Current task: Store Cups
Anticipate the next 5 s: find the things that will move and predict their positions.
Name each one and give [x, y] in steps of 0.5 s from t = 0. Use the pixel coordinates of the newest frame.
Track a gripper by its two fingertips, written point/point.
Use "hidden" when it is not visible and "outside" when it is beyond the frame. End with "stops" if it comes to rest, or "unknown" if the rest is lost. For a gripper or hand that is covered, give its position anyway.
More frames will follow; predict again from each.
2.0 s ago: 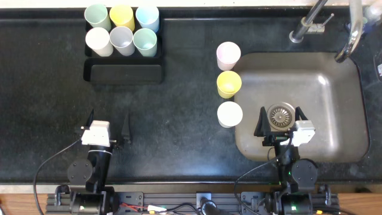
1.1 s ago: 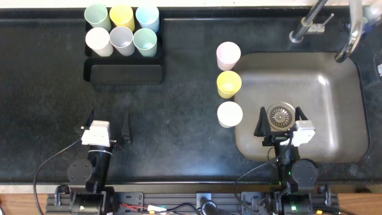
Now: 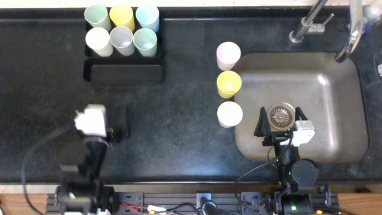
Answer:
pink cup: [228, 56] [228, 56] [228, 56] [228, 56] [228, 56] [228, 56] [189, 45] [141, 33] [92, 20] [85, 65] [93, 65]
robot's left gripper: [92, 101]/[124, 104] outside [197, 41]/[225, 34] [197, 53]/[223, 45] [197, 58]/[224, 50] [199, 60]/[225, 53] [212, 58]/[215, 57] [208, 53]/[208, 53] [77, 35]/[77, 35] [76, 75]/[77, 75] [83, 76]/[83, 76]

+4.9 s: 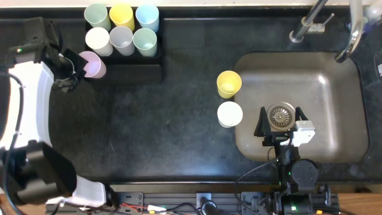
yellow cup: [229, 84] [229, 84] [229, 84] [229, 84] [229, 84] [229, 84] [229, 84] [228, 84] [216, 76] [142, 55] [131, 58]
robot's left gripper: [82, 76]/[82, 75] [86, 77]/[86, 76] [88, 78]/[88, 78] [81, 90]/[95, 68] [95, 53]/[118, 33] [201, 69]/[232, 64] [201, 86]/[229, 81] [202, 89]/[228, 84] [210, 81]/[211, 81] [116, 67]/[116, 66] [105, 69]/[105, 69]

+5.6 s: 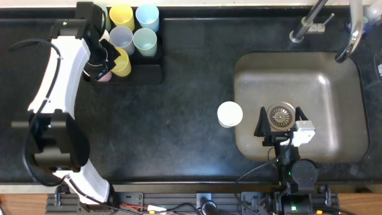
robot's left gripper: [109, 70]/[109, 70] [112, 74]/[112, 74] [102, 83]/[122, 64] [66, 96]/[90, 67] [64, 95]/[100, 91] [85, 109]/[118, 109] [88, 111]/[120, 111] stops
robot's right gripper: [265, 109]/[298, 108] [265, 109]/[298, 108] [265, 109]/[298, 108] [265, 109]/[298, 108] [265, 109]/[298, 108] [265, 109]/[298, 108] [265, 109]/[298, 109] [265, 109]/[298, 109] [265, 109]/[298, 108] [280, 95]/[320, 95] [250, 116]/[281, 104]

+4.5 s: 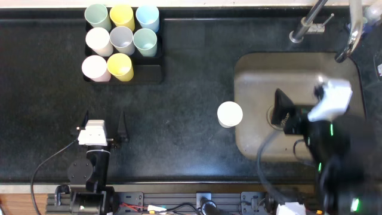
white cup: [230, 114] [230, 114] [230, 114] [231, 113] [233, 110] [231, 107] [201, 62] [144, 58] [147, 63] [148, 67] [149, 67]
robot's right gripper: [280, 95]/[320, 95] [250, 116]/[281, 104] [241, 115]/[265, 99] [235, 111]/[258, 96] [247, 104]/[248, 104] [244, 101]/[244, 101] [216, 57]/[216, 57] [159, 50]/[159, 50] [159, 55]/[159, 55] [160, 60]/[160, 60] [160, 60]/[160, 60]

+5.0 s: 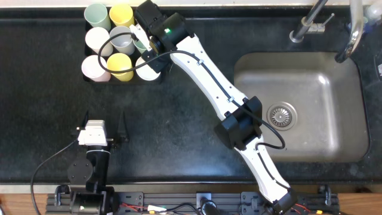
robot's right gripper: [160, 60]/[160, 60] [162, 63]/[162, 63] [157, 69]/[166, 58] [156, 62]/[175, 40] [220, 18]/[256, 1] [274, 93]/[314, 88] [266, 108]/[299, 109] [283, 111]/[315, 119] [280, 106]/[313, 112] [280, 107]/[305, 111] [267, 108]/[299, 109]

